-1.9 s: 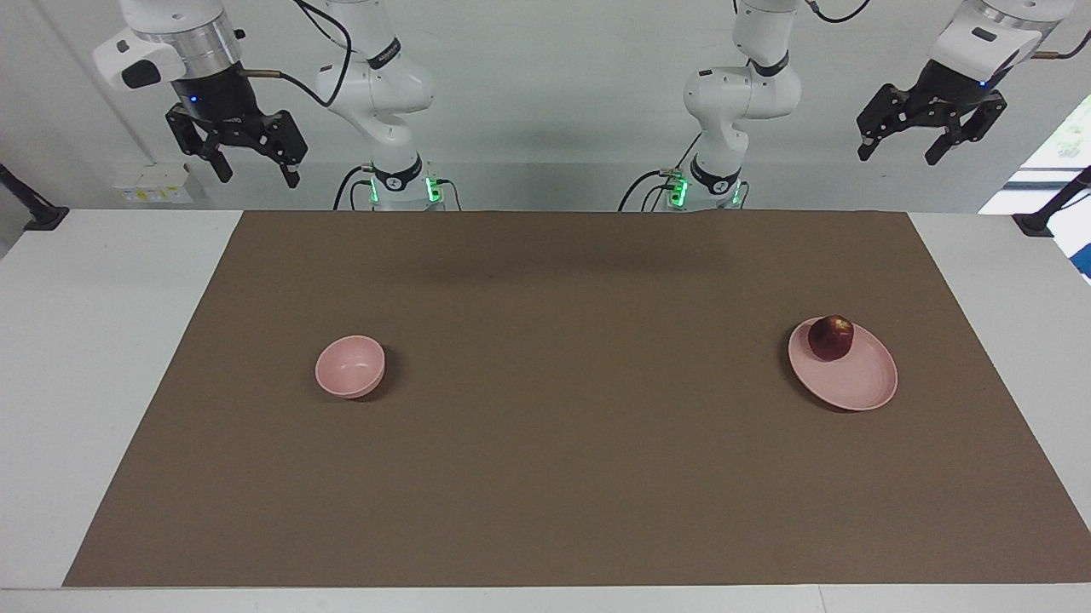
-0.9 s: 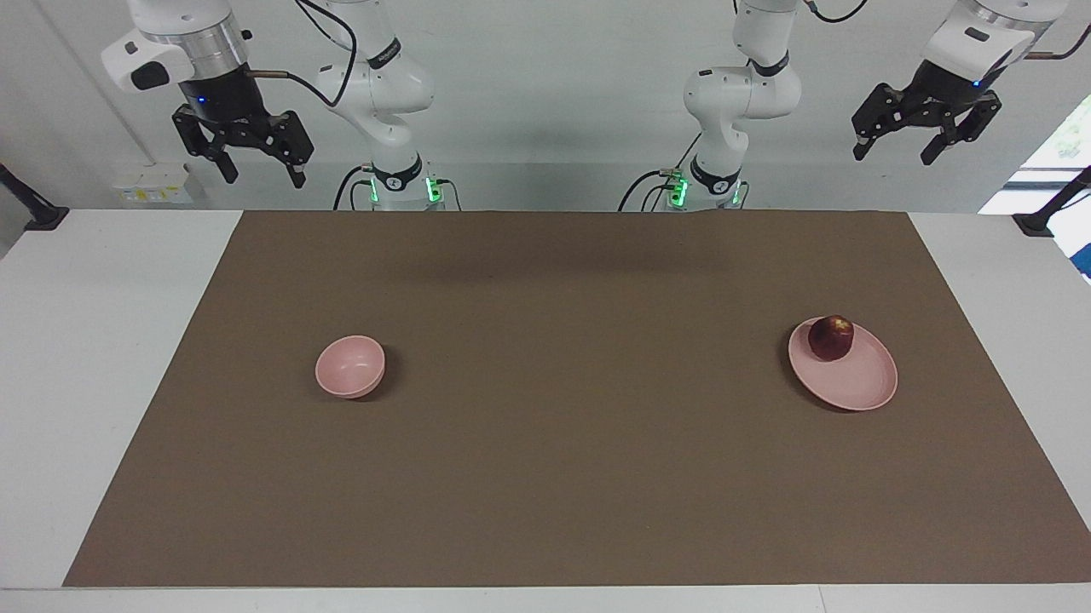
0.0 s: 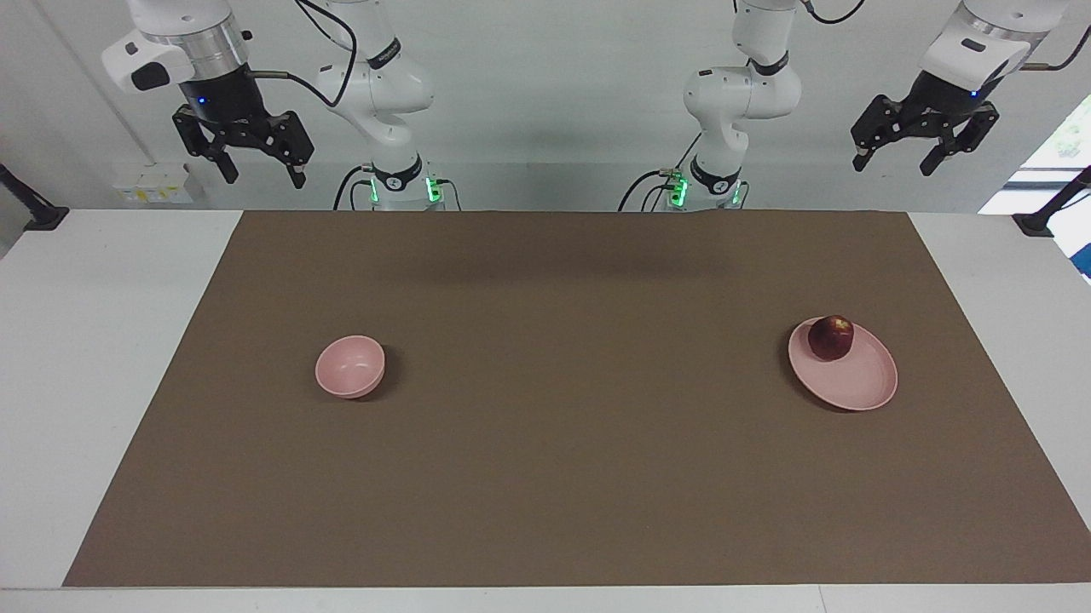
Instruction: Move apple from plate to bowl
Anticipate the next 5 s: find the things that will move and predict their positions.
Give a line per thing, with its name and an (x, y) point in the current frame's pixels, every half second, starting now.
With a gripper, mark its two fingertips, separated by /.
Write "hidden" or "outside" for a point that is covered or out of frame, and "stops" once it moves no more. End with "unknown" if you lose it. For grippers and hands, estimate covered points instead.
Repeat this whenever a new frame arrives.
red apple: (830, 337) (830, 337) (830, 337) (830, 337) (830, 337) (830, 338) (829, 337) (805, 315) (698, 297) (614, 275) (565, 260)
robot's left gripper: (861, 167)/(924, 170) (859, 204)/(920, 209) (868, 259)/(924, 263) (847, 306)/(900, 310) (823, 331)/(871, 334) (818, 344)/(855, 346) (819, 345)/(852, 348) (790, 315)/(824, 320) (681, 295)/(711, 304) (599, 272)/(626, 284) (539, 248)/(565, 267)
robot's right gripper: (235, 178)/(298, 183) (235, 179)/(298, 183) (235, 179)/(298, 183) (235, 179)/(298, 183) (235, 176)/(298, 180) (244, 185)/(305, 190) (259, 209)/(318, 212) (299, 206)/(347, 214) (355, 196)/(389, 209) (409, 204)/(420, 227) (463, 234)/(465, 270)

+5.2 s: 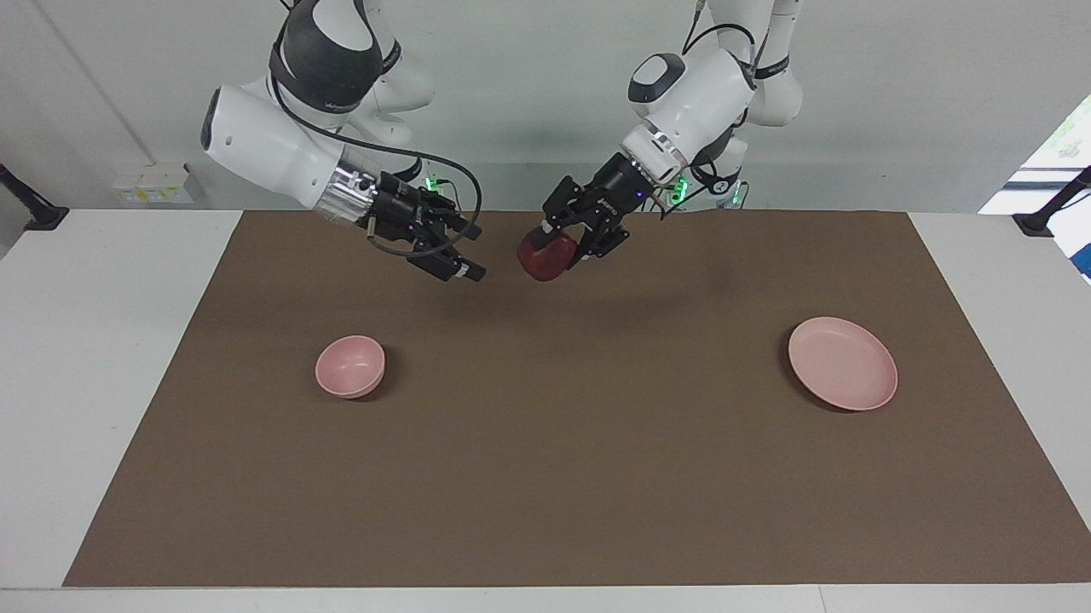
red apple: (545, 254) (544, 250) (540, 242) (537, 237) (537, 237) (537, 236) (536, 235) (527, 235) (487, 242) (415, 268) (358, 310)
robot's left gripper: (537, 246)/(562, 265) (535, 240)/(560, 261) (525, 233)/(550, 255) (519, 228)/(545, 250) (519, 228)/(545, 250) (519, 227)/(545, 250) (518, 222)/(549, 250) (526, 224)/(560, 254) (569, 250)/(601, 274) (625, 276)/(665, 293) (695, 288)/(746, 296)
robot's right gripper: (478, 236)/(482, 273) (512, 228)/(523, 264) (524, 228)/(537, 262) (529, 232)/(539, 261) (528, 232)/(539, 260) (528, 232)/(540, 260) (529, 232)/(541, 260) (526, 234)/(538, 261) (484, 239)/(499, 264) (407, 268)/(434, 284) (341, 312)/(377, 322)

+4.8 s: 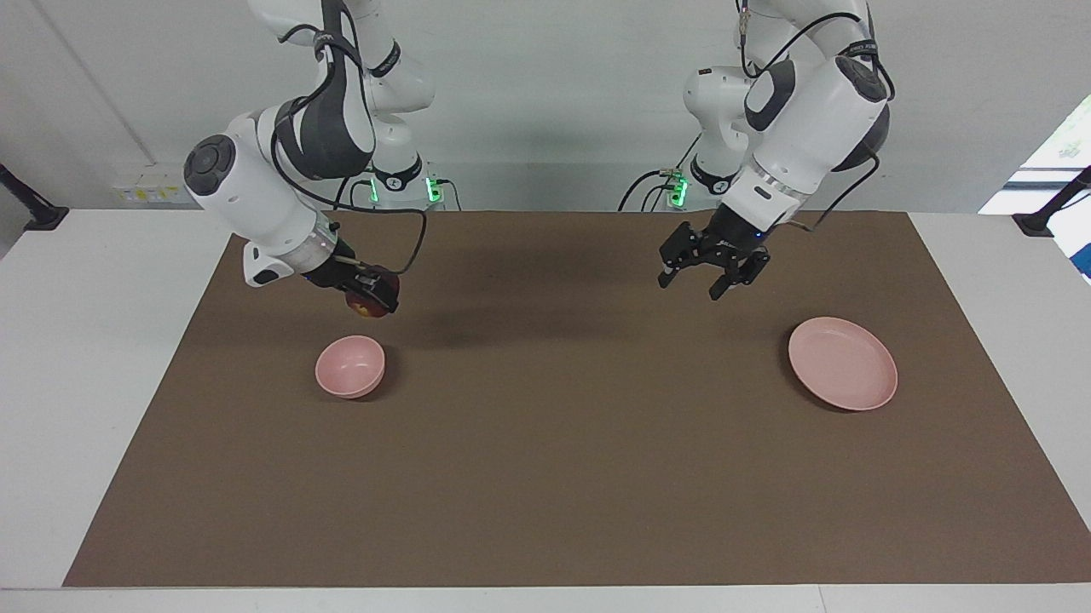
red apple: (370, 293) (343, 332) (344, 352) (346, 363) (347, 368) (348, 370) (348, 370) (351, 370) (357, 368) stops
robot's left gripper: (664, 285)/(711, 296) (729, 279)/(784, 285) (788, 226)/(848, 234) (811, 212)/(872, 219) (825, 206)/(885, 213) (838, 202)/(899, 206) stops
robot's right gripper: (359, 297)/(392, 308) (328, 332)/(365, 340) (327, 357)/(362, 365) (332, 362)/(367, 371) (335, 367)/(370, 376) (337, 369)/(372, 378) (338, 370)/(373, 378) (334, 368)/(376, 378) (322, 357)/(367, 367) (277, 286)/(330, 296) (254, 216)/(311, 225)

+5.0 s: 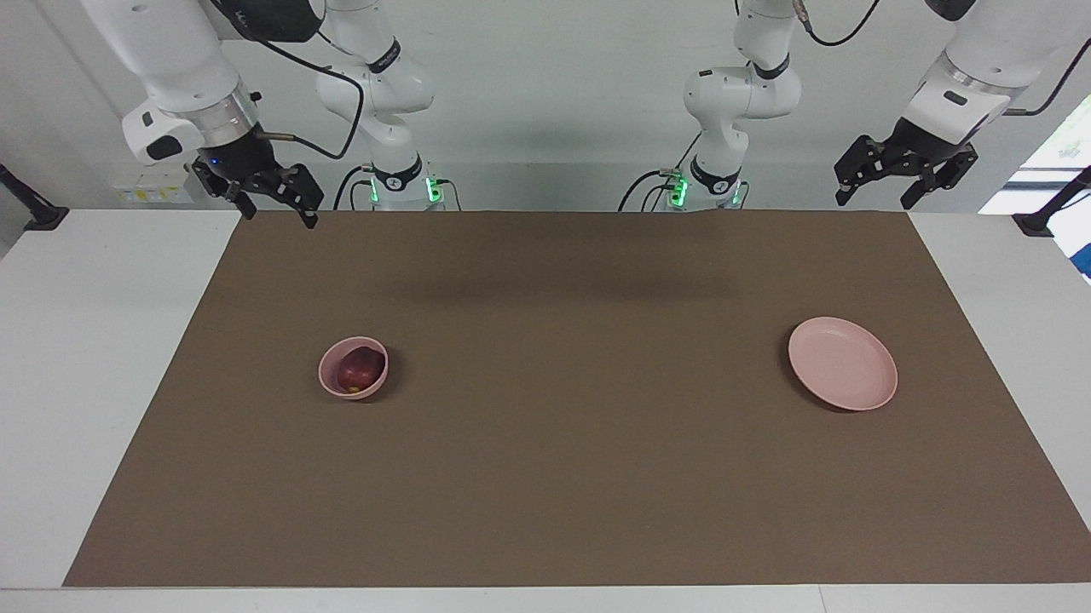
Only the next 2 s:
robot's right gripper: (254, 217)/(311, 226) (244, 166)/(303, 173) (243, 165)/(302, 172) (234, 168)/(296, 172) (226, 168)/(290, 172)

